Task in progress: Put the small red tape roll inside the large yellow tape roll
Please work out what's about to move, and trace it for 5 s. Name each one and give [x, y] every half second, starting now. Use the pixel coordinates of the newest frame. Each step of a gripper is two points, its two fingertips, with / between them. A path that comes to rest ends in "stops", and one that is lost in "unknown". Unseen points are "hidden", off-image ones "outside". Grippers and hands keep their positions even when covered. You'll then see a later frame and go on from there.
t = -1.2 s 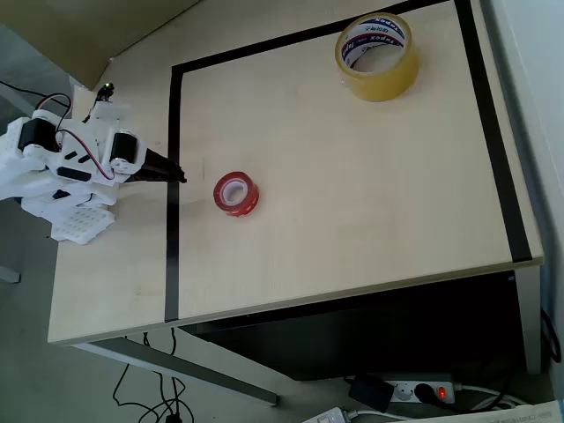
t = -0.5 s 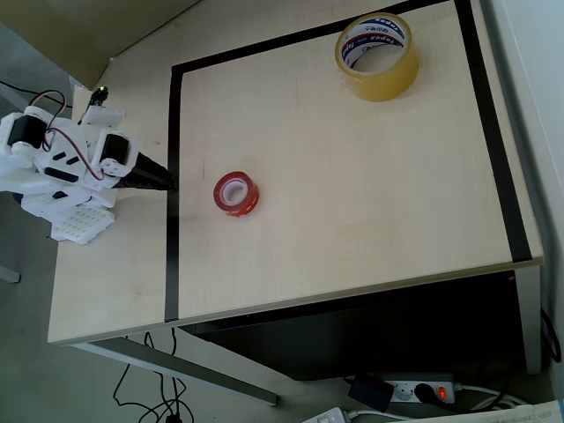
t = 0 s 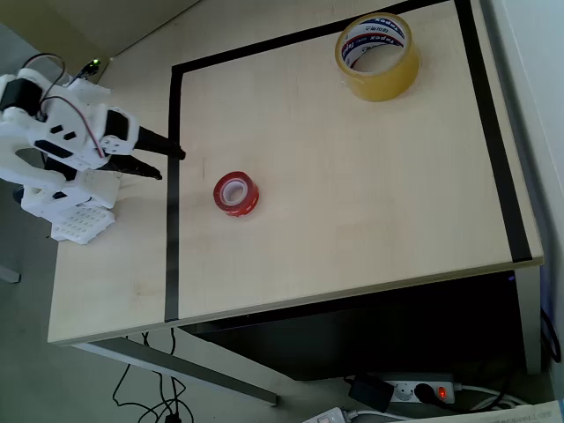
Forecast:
small red tape roll: [236, 194] [236, 194] [230, 196] [225, 154] [234, 77] [277, 61] [320, 45] [357, 35] [371, 47] [382, 56] [382, 56]
gripper: [167, 175]/[182, 165] [177, 193]/[204, 186] [194, 209]/[223, 203] [205, 211]/[211, 209] [232, 109]/[234, 103] [311, 81]/[315, 75] [339, 17]/[340, 9] [357, 59]/[360, 53] [352, 65]/[358, 52] [336, 68]/[339, 63] [262, 99]/[262, 99]

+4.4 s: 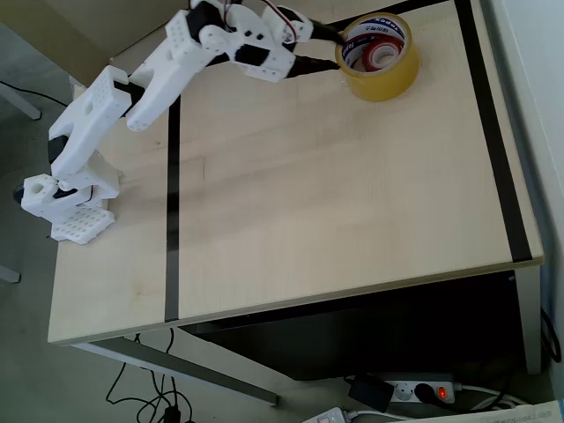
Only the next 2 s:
gripper: [345, 65]/[352, 51] [280, 99]/[280, 99] [182, 84]/[182, 84] [181, 144]/[181, 143] [185, 176]/[185, 176]

